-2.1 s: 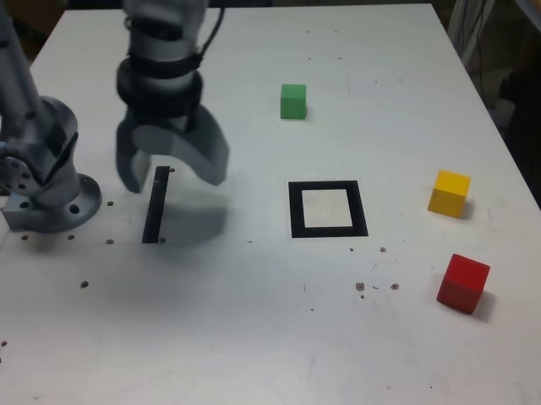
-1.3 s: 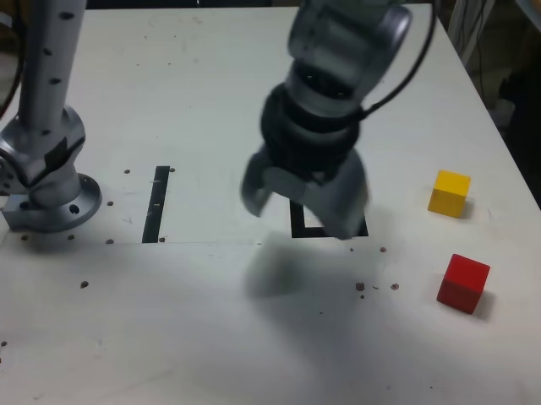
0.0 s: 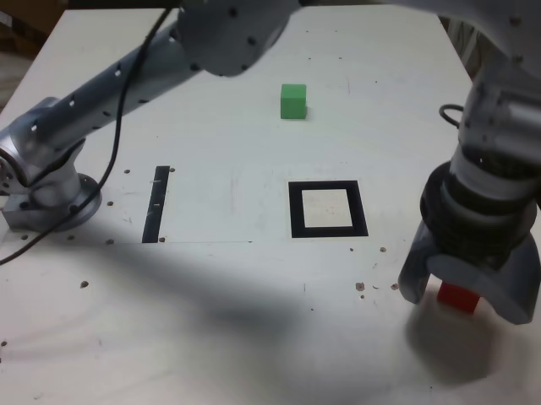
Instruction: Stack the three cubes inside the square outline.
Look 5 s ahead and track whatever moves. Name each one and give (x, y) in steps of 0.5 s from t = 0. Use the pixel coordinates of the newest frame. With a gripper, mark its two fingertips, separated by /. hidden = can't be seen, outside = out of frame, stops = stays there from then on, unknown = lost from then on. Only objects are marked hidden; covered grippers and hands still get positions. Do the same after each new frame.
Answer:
red cube: (463, 283) (463, 283) (463, 283) (444, 261) (397, 204) (347, 170) (308, 187) (319, 202) (324, 200) stops
gripper: (514, 322)/(426, 286) (483, 318)/(423, 291) (478, 298)/(445, 285) (461, 291)/(450, 286) (395, 210)/(384, 207) (359, 160)/(349, 161) (292, 197)/(283, 196) (315, 206)/(306, 205) (355, 203)/(306, 203) (373, 202)/(302, 201) (386, 147)/(309, 135)

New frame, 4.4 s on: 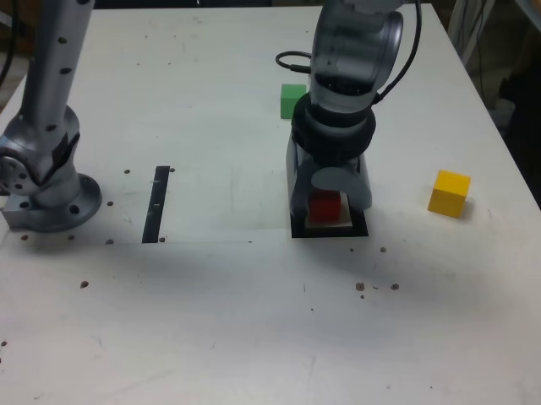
yellow cube: (449, 194) (449, 194) (449, 194) (449, 194) (449, 194) (448, 193) (445, 188) (403, 143) (352, 142) (331, 162) (326, 169)
gripper: (375, 203)/(304, 202) (370, 156)/(295, 148) (470, 144)/(392, 123) (482, 194)/(412, 169) (474, 211)/(418, 191) (458, 210)/(429, 200) (450, 202)/(434, 197) (404, 145)/(388, 143) (356, 148)/(341, 146) (328, 171)/(313, 170) (321, 179)/(306, 178)

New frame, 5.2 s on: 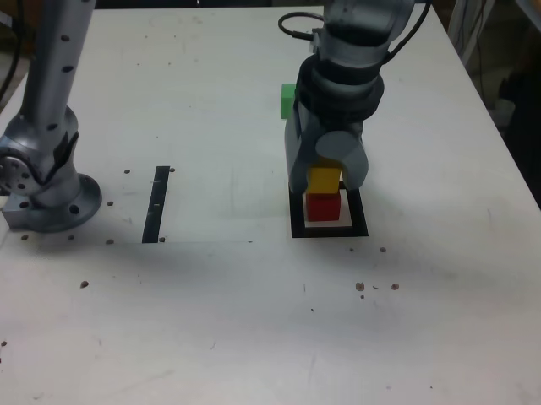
green cube: (293, 101) (293, 101) (293, 101) (293, 101) (293, 101) (293, 101) (293, 101) (293, 101) (293, 101) (301, 102) (323, 65)
gripper: (322, 181)/(307, 181) (326, 180)/(308, 179) (326, 183)/(308, 182) (351, 188)/(309, 187) (371, 185)/(300, 181) (340, 105)/(268, 95) (323, 87)/(264, 74) (308, 113)/(270, 101) (301, 120)/(279, 114) (309, 118)/(296, 116) (320, 73)/(310, 72)

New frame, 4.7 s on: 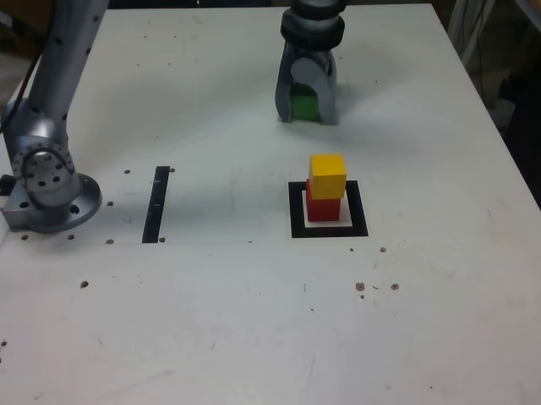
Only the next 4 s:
green cube: (305, 102) (336, 40) (319, 100) (329, 133) (328, 145) (330, 148) stops
gripper: (307, 114)/(297, 113) (337, 58)/(325, 58) (317, 117)/(304, 116) (328, 149)/(315, 148) (324, 161)/(312, 160) (325, 164)/(312, 162) (331, 168)/(315, 166) (374, 175)/(309, 166) (380, 157)/(300, 146)

